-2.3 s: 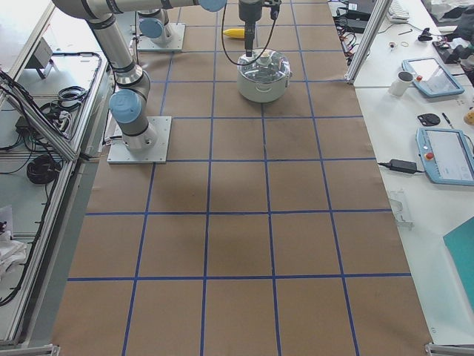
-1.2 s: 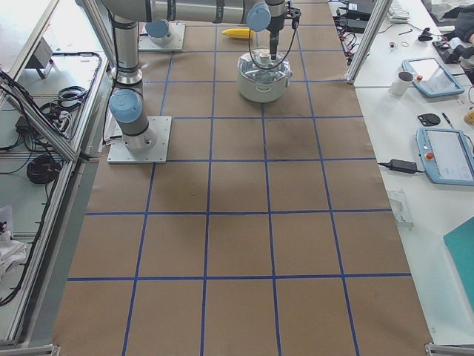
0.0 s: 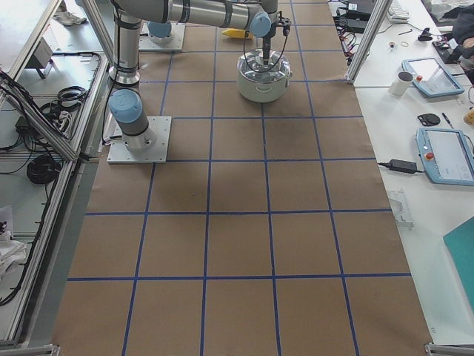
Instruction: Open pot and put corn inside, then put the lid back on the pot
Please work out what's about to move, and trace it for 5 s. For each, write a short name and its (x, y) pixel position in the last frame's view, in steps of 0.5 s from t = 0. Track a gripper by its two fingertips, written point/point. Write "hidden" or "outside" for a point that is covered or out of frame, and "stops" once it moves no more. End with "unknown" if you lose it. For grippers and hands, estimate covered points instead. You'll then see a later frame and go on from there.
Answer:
glass pot lid: (264, 65) (264, 65) (262, 62) (260, 59) (259, 55) (258, 66) (258, 75) stops
yellow corn cob: (238, 33) (238, 33) hidden hidden hidden hidden (254, 31) (262, 50) (262, 56) (263, 62) (263, 68)
robot's left gripper: (246, 28)/(245, 36) (245, 29)/(244, 37) (243, 28)/(243, 32) (246, 15)/(246, 18) outside (264, 9)/(264, 13) (265, 38)/(265, 42) (270, 48)/(270, 52) (270, 56)/(270, 60) (272, 61)/(272, 64) (271, 59)/(272, 67)
robot's right gripper: (266, 54)/(266, 65) (266, 58)/(266, 64) (266, 53)/(266, 59) (258, 40)/(257, 47) (262, 46)/(262, 53) (263, 64)/(264, 72) stops

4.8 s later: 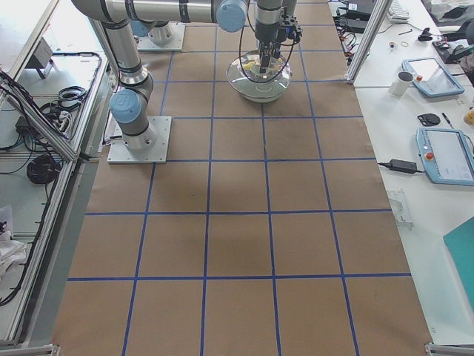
glass pot lid: (258, 75) (258, 75) (258, 74) (257, 68) (257, 62) (257, 57) (259, 60) (261, 62) stops
yellow corn cob: (263, 66) (264, 71) (264, 76) stops
robot's left gripper: (271, 61)/(272, 67) (272, 56)/(273, 65) (277, 33)/(277, 42) outside outside outside outside outside outside outside outside
robot's right gripper: (262, 65)/(263, 73) (262, 65)/(263, 73) (263, 64)/(263, 72) (262, 51)/(262, 58) (261, 41)/(261, 48) (261, 48)/(259, 55) (263, 52)/(262, 58) (264, 56)/(263, 62) stops

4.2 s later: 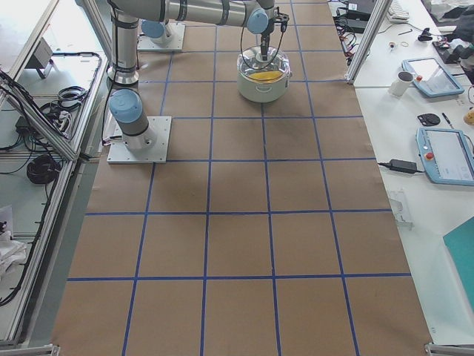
robot's right gripper: (266, 55)/(265, 61) (267, 55)/(266, 61) (267, 56)/(266, 62) (267, 56)/(266, 62) (267, 56)/(266, 62) (266, 56)/(266, 62) (266, 57)/(265, 63) (266, 56)/(265, 63) (266, 45)/(266, 57) (255, 32)/(254, 44) (262, 38)/(262, 51)

